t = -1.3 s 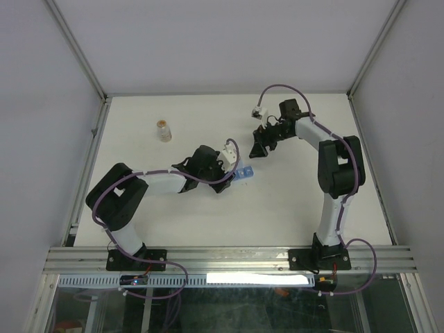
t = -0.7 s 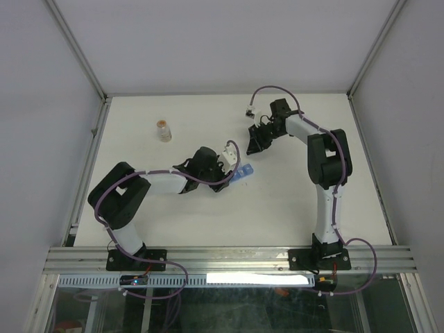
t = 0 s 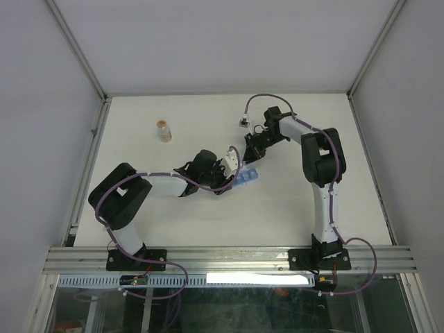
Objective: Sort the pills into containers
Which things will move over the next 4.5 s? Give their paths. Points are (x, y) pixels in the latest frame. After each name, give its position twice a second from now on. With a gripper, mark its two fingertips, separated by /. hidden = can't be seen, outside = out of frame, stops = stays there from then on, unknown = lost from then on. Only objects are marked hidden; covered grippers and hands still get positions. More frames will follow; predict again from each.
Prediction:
blue pill organizer: (237, 180) (237, 180) (238, 181) (238, 182) (239, 180) (239, 180) (239, 180) (239, 180) (249, 174) (279, 168)
robot's left gripper: (228, 180)/(232, 187) (228, 180)/(232, 188) (229, 181)/(233, 188) (229, 181)/(232, 189) (237, 175)/(242, 184) (240, 157)/(248, 169) (210, 146)/(223, 162) (207, 188)/(214, 188) (227, 179)/(231, 179) (265, 156)/(268, 156)
robot's right gripper: (243, 164)/(243, 164) (245, 179)/(245, 179) (244, 168)/(245, 168) (244, 179)/(244, 179) (259, 164)/(261, 161) (286, 155)/(299, 136) (290, 144)/(308, 125) (284, 165)/(296, 142) (283, 167)/(295, 145) (286, 161)/(302, 143)

